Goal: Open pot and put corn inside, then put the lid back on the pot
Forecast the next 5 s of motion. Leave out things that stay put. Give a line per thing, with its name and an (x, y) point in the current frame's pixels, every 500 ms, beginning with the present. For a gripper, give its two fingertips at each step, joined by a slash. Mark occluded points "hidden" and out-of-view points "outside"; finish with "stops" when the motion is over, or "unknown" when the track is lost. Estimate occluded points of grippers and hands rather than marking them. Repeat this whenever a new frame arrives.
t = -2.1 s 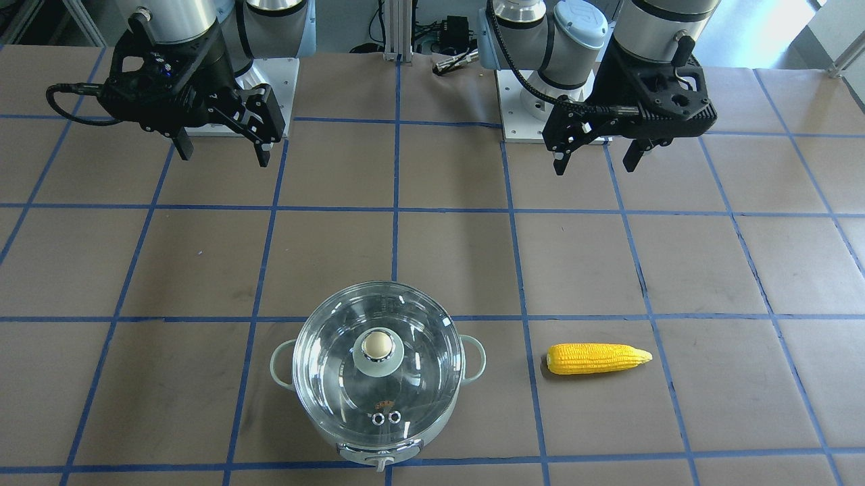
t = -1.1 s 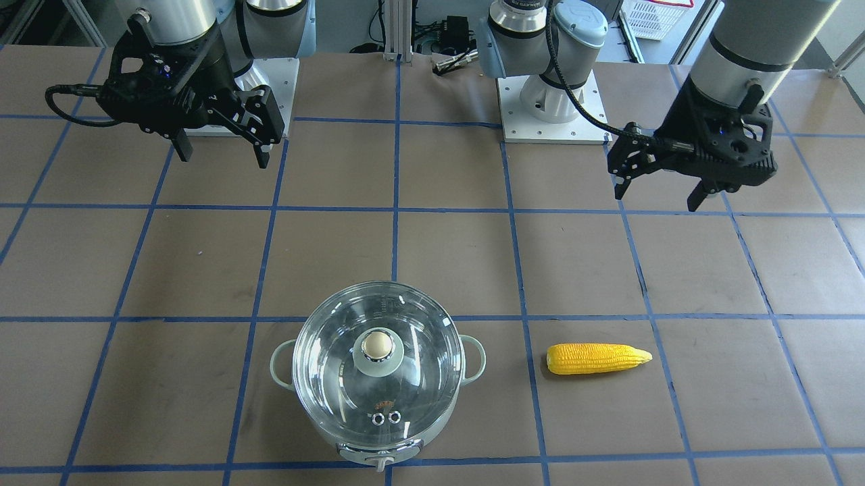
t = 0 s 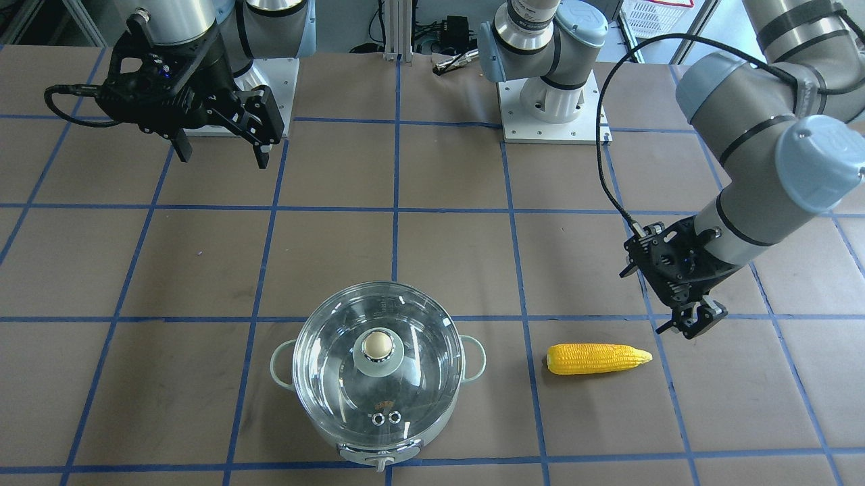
glass pot lid: (377, 362) (377, 362) (377, 362) (377, 362) (377, 362) (377, 362) (373, 358) (330, 313) (286, 269) (247, 229) (237, 216)
yellow corn cob: (596, 358) (596, 358) (596, 358) (596, 358) (599, 357) (602, 355) (603, 352) (579, 339) (554, 325) (524, 315) (463, 328)
robot's left gripper: (650, 335)/(622, 284) (627, 372)/(612, 321) (610, 381)/(599, 331) (604, 382)/(594, 333) (604, 382)/(594, 332) (600, 379)/(591, 336) (611, 363)/(604, 340) (635, 345)/(624, 323) (606, 333)/(596, 315) (518, 318)/(508, 301) (438, 335)/(431, 319)
robot's right gripper: (264, 167)/(193, 159) (264, 167)/(194, 159) (270, 192)/(198, 185) (332, 302)/(262, 296) (393, 346)/(328, 339) (404, 356)/(342, 351) (392, 359)/(359, 357) (393, 358)/(359, 356) (350, 293)/(311, 292) (252, 203)/(213, 203) (243, 187)/(204, 187)

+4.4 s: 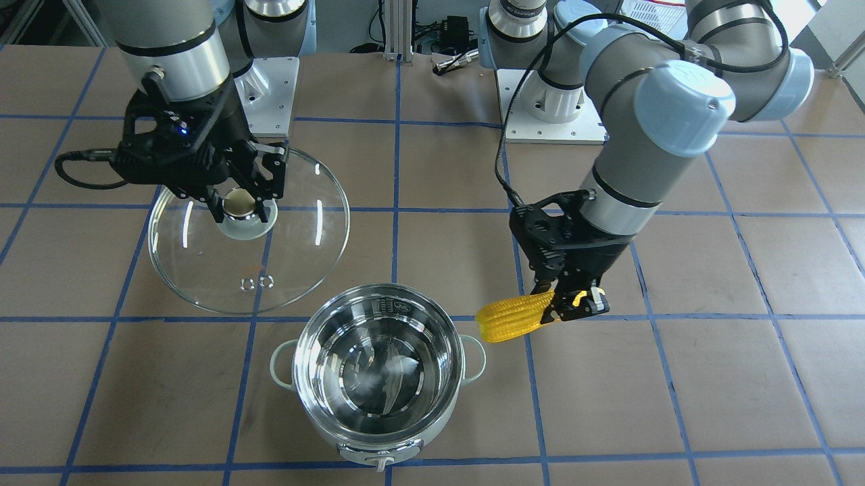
glass pot lid: (249, 231) (239, 218) (229, 205) (224, 199) (224, 200) (223, 202) (244, 239) (284, 299) (346, 345) (370, 362) (371, 363)
yellow corn cob: (532, 313) (472, 326) (411, 340) (382, 353) (381, 368) stops
robot's left gripper: (532, 319)/(522, 301) (445, 332)/(438, 315) (396, 351)/(392, 334) (385, 358)/(381, 341) (393, 368)/(378, 330) (407, 349)/(377, 300) (459, 313)/(409, 271) (556, 274)/(492, 253) (608, 219)/(545, 210) (625, 209)/(561, 206) (625, 204)/(563, 206)
robot's right gripper: (258, 211)/(219, 210) (244, 187)/(205, 187) (241, 187)/(202, 187) (240, 188)/(202, 188) (240, 188)/(201, 188) (240, 189)/(201, 189) (236, 205)/(196, 205) (306, 294)/(268, 293) (371, 349)/(335, 347) (389, 358)/(355, 355) (392, 359)/(359, 355)

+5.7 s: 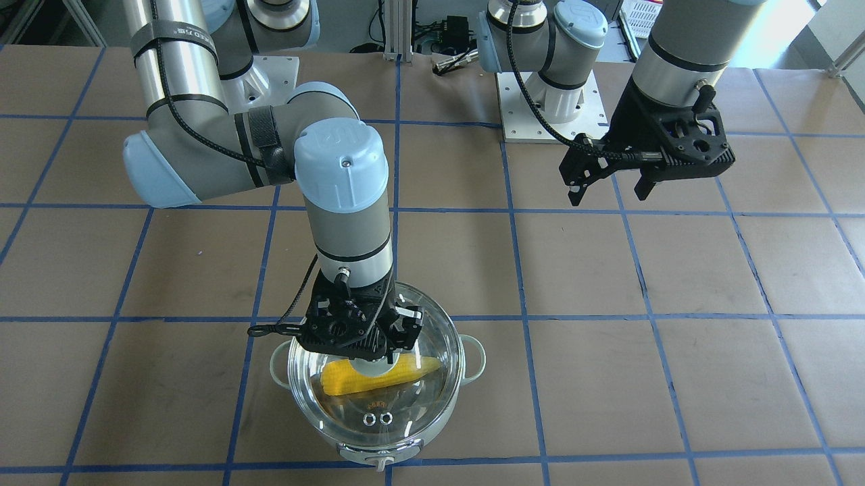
robot's right gripper: (388, 360)/(355, 355) (389, 359)/(356, 355) (390, 358)/(357, 354) (391, 358)/(358, 354) (391, 358)/(358, 353) (400, 340)/(334, 333) (332, 265)/(263, 257) (295, 182)/(224, 173) (294, 170)/(222, 162) stops

